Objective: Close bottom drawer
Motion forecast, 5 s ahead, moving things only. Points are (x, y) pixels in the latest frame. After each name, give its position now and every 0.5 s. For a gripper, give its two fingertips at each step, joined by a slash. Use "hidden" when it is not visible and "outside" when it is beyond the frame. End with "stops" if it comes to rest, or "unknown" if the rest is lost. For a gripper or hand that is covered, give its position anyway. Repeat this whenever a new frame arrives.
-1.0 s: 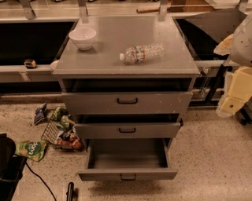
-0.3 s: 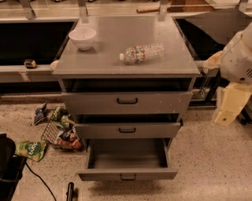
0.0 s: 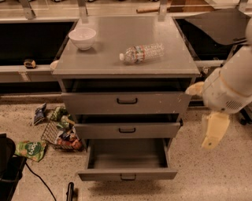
robot gripper with yellow fingers: (186, 92)/(206, 148) (166, 125)/(186, 178) (161, 136)/(179, 186) (160, 140)/(178, 188) (157, 148)/(175, 192) (155, 156)/(172, 195) (154, 159)/(171, 197) (154, 163)/(167, 194) (153, 174)/(159, 190) (153, 178)/(157, 187) (154, 182)/(155, 185)

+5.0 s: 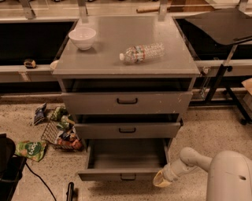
gray bottom drawer with black handle: (128, 159) (128, 159) (128, 159) (128, 159) (128, 157) (127, 155) (127, 151) (127, 148) (127, 146) stops
robot gripper with yellow fingers: (154, 182)/(155, 185) (153, 182)/(154, 185) (151, 181)/(153, 184) (150, 179)/(151, 182) (149, 175)/(151, 184) (149, 170)/(153, 187) (151, 164)/(157, 188) (152, 160)/(159, 185) (155, 158)/(157, 172) (157, 160)/(158, 164) (158, 159)/(159, 161)

